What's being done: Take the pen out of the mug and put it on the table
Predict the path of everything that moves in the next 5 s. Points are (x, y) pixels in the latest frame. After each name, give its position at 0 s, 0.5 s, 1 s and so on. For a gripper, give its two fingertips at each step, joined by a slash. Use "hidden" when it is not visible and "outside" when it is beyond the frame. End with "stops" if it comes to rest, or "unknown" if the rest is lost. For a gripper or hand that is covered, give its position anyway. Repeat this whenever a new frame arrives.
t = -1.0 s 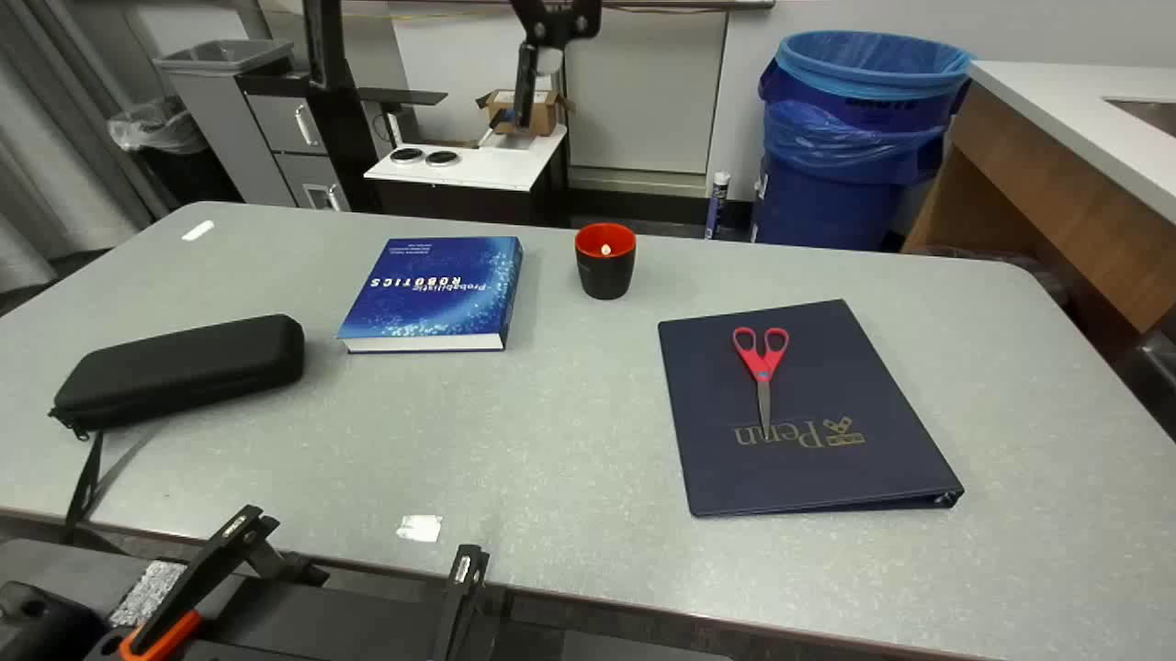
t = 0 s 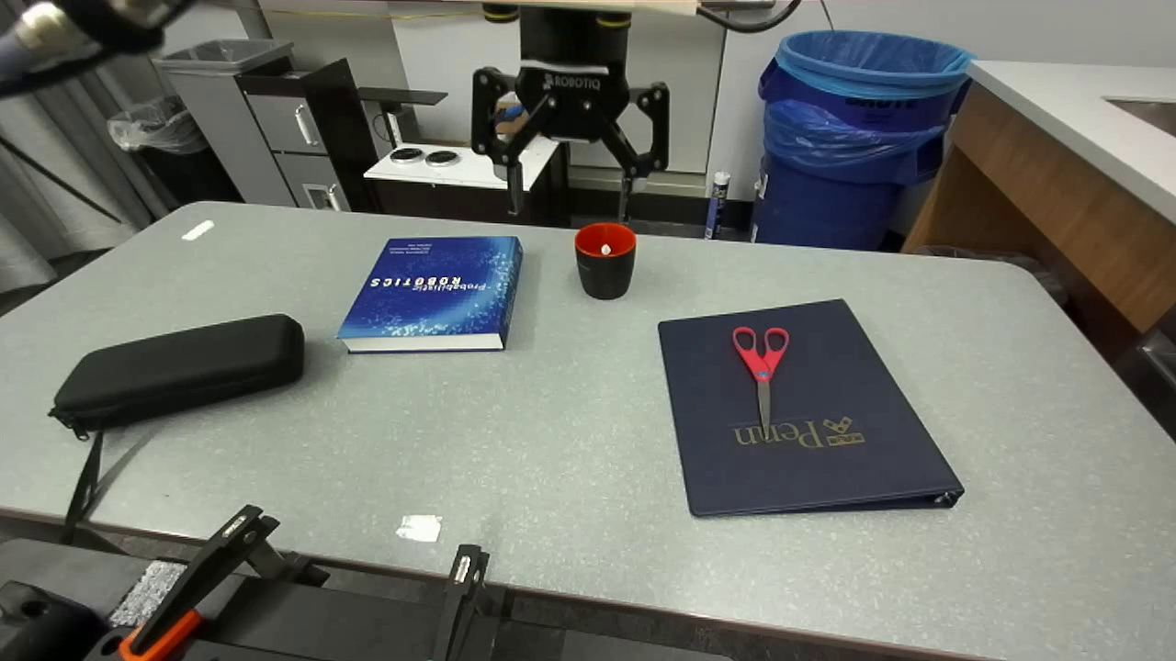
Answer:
silver-white pen: (605, 264) (605, 264) (605, 264) (605, 264) (605, 264) (605, 264) (605, 256) (607, 235) (601, 261) (604, 345) (595, 358)
gripper: (623, 219)/(523, 211) (629, 213)/(532, 204) (622, 253)/(545, 244) (638, 265)/(574, 256) (642, 253)/(581, 245) (625, 262)/(593, 257) (612, 261)/(611, 261) (616, 209)/(615, 209) (626, 245)/(625, 245) (624, 334)/(623, 334) (595, 336)/(588, 337)

